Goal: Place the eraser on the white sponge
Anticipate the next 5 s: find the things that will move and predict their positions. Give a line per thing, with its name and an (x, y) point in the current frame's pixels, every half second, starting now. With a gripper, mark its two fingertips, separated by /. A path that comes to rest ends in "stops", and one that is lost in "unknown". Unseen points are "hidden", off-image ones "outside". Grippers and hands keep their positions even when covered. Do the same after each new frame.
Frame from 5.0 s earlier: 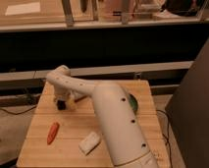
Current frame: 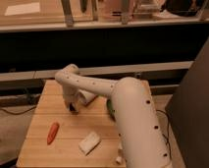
black eraser: (73, 108) (74, 110) (75, 112) (76, 114) (78, 117) (79, 119) (80, 121) (81, 124) (83, 126) (84, 128) (85, 130)
robot's right gripper: (72, 111)/(71, 110) (73, 113)/(72, 112) (77, 116)/(75, 116) (80, 121)/(79, 121) (81, 125)/(80, 125) (82, 129)/(81, 129) (84, 131)/(82, 130) (85, 132)/(82, 131) (89, 133)/(79, 130) (90, 134)/(78, 131) (91, 135)/(78, 131)

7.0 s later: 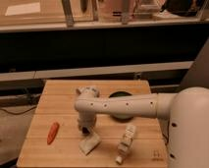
black eraser: (85, 130) (86, 133) (85, 138) (86, 139) (87, 140) (87, 140) (88, 139) (86, 139) (85, 138) (86, 137) (88, 137)
robot's right gripper: (86, 133)/(84, 133) (86, 136)/(85, 135) (85, 141)/(84, 141) (85, 144)/(84, 143) (87, 144)/(85, 143) (87, 143)/(86, 143) (87, 143)/(85, 143) (86, 143)/(84, 143) (85, 142)/(83, 142) (86, 141)/(85, 141) (88, 142)/(87, 142)

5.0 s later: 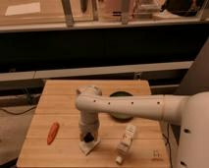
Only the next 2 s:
black eraser: (88, 137) (90, 139) (91, 139) (93, 139) (94, 140)
robot's right gripper: (88, 142)/(87, 142) (90, 143)/(88, 143) (91, 144)/(90, 144) (92, 144)/(91, 144) (94, 144)/(92, 144)

